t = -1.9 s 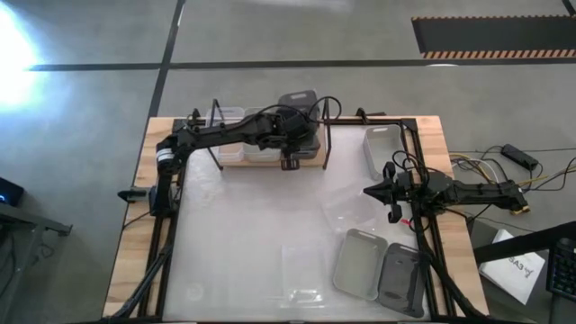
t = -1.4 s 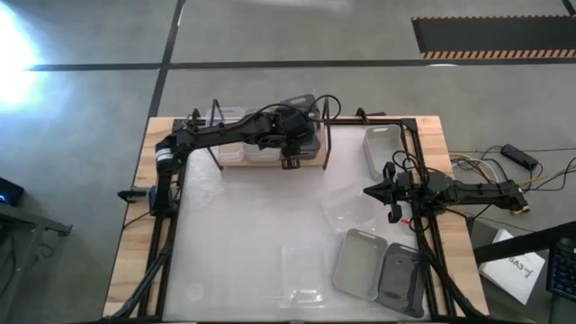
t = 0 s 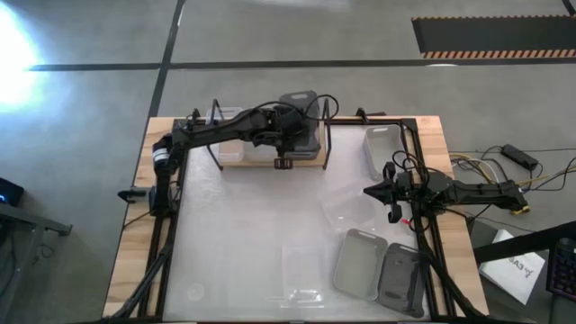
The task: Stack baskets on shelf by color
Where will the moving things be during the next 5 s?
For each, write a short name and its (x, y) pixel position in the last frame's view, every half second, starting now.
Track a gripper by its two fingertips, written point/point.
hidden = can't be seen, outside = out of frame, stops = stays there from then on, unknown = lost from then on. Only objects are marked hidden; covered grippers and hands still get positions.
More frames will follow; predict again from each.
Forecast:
dark gray plastic basket: (300, 122) (296, 120) (296, 120) (297, 122) (298, 125) (299, 125) (297, 126) (296, 127) (294, 128) (291, 132) (288, 136)
dark gray plastic basket: (301, 132) (298, 132) (297, 132) (297, 132) (297, 132) (297, 132) (295, 132) (293, 132) (291, 133) (289, 135) (287, 138)
pale green plastic basket: (262, 135) (260, 135) (259, 135) (259, 135) (259, 135) (259, 135) (256, 134) (253, 132) (249, 131) stops
clear plastic basket: (224, 135) (223, 136) (222, 136) (222, 136) (222, 136) (222, 136) (217, 139) (210, 142) (203, 145) stops
robot's left gripper: (292, 140)/(292, 140) (290, 140)/(290, 140) (289, 140)/(289, 141) (289, 139)/(289, 142) (295, 138)/(295, 144) (280, 98)/(285, 105) (273, 104)/(282, 111) (280, 109)/(283, 111) (284, 102)/(284, 102) (279, 104)/(279, 104) (278, 117)/(278, 117)

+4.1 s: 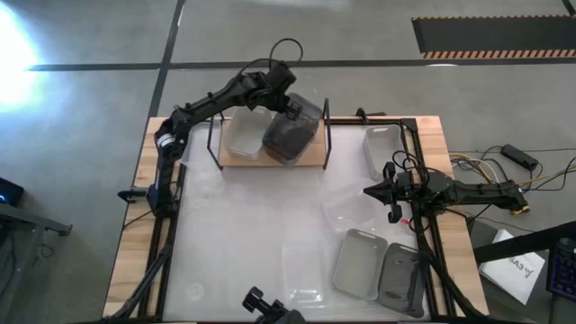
dark gray plastic basket: (293, 129) (290, 133) (287, 137) (292, 136) (284, 138) (280, 150) (281, 152) (282, 150) (283, 149) (285, 148) (298, 140)
dark gray plastic basket: (291, 133) (288, 136) (286, 139) (290, 140) (286, 142) (280, 151) (281, 153) (282, 152) (283, 151) (285, 149) (298, 141)
robot's left gripper: (284, 103)/(284, 103) (277, 108)/(277, 108) (279, 118)/(279, 118) (282, 109)/(282, 109) (274, 113)/(274, 113) (275, 126)/(275, 126) (278, 125)/(281, 127) (284, 126)/(288, 136) (269, 178)/(268, 188) (271, 168)/(269, 175) (296, 164)/(296, 164)

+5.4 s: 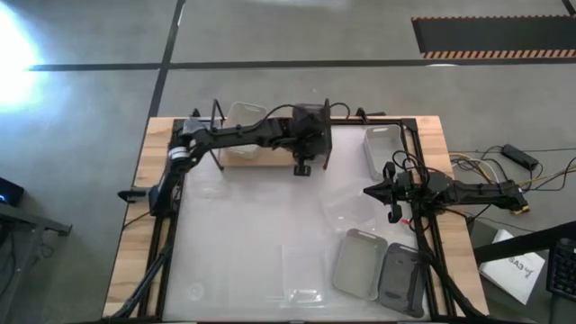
pale green plastic basket: (243, 130) (243, 130) (243, 130) (243, 130) (244, 130) (253, 132) (271, 133) stops
robot's left gripper: (317, 153)/(317, 153) (320, 149)/(320, 150) (312, 141)/(312, 150) (258, 146)/(259, 156) (243, 145)/(243, 153) (265, 153)/(265, 153) (283, 154)/(283, 154) (286, 150)/(286, 155) (270, 160)/(272, 170) (217, 178)/(223, 186) (200, 164)/(206, 173)

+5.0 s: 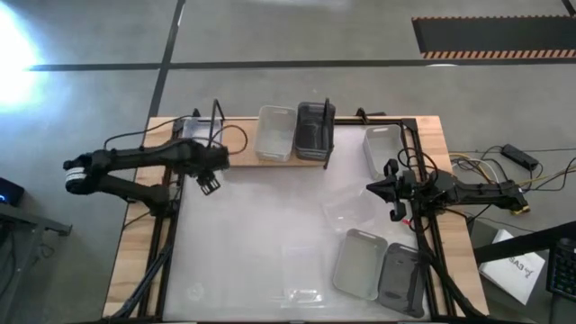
clear plastic basket: (202, 146) (202, 146) (202, 148) (216, 169) (231, 191) (252, 202) (255, 197) (255, 195) (246, 164) (237, 132) (232, 119)
robot's left gripper: (200, 164)/(206, 173) (199, 159)/(203, 172) (206, 169)/(206, 171) (209, 197)/(209, 197) (242, 228)/(242, 228) (259, 235)/(260, 239) (252, 220)/(253, 233) (251, 223)/(251, 226) (253, 211)/(253, 211) (251, 159)/(251, 159) (234, 138)/(234, 138)

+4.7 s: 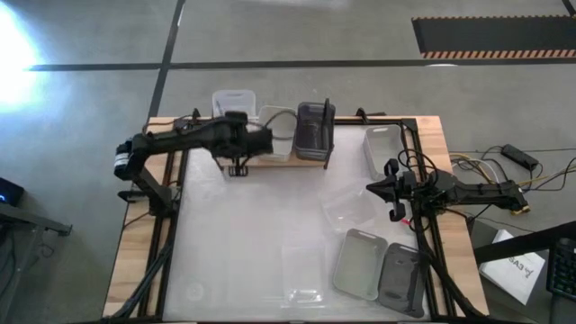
clear plastic basket: (234, 120) (233, 121) (238, 130) (236, 135) stops
robot's left gripper: (242, 143)/(242, 143) (236, 143)/(236, 143) (240, 149)/(240, 150) (239, 141)/(241, 150) (268, 143)/(271, 153) (277, 142)/(281, 151) (280, 152)/(283, 161) (282, 158)/(285, 168) stops
robot's right gripper: (366, 187)/(366, 187) (366, 187)/(366, 187) (366, 187)/(366, 187) (368, 186)/(368, 186) (360, 182)/(360, 182) (341, 138)/(341, 138) (331, 128)/(331, 128) (334, 116)/(334, 116) (340, 105)/(340, 105) (332, 103)/(332, 103) (330, 97)/(330, 97)

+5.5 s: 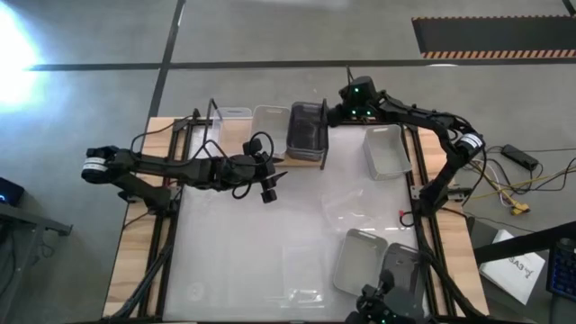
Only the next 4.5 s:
clear plastic basket: (304, 273) (304, 273) (304, 273) (304, 273) (304, 273) (304, 273) (304, 273) (304, 273) (299, 261) (284, 230)
robot's left gripper: (284, 161)/(287, 171) (284, 161)/(287, 171) (284, 161)/(287, 171) (284, 161)/(287, 171) (284, 161)/(287, 171) (286, 189)/(287, 200) (306, 250)/(305, 262) (313, 303)/(311, 315) (311, 292)/(312, 304) (292, 252)/(292, 252)
robot's right gripper: (329, 106)/(329, 106) (327, 104)/(327, 104) (330, 113)/(331, 113) (327, 111)/(327, 111) (331, 108)/(331, 108) (347, 139)/(347, 139) (348, 185)/(348, 185) (346, 214)/(346, 214) (337, 230)/(337, 230) (338, 225)/(338, 225)

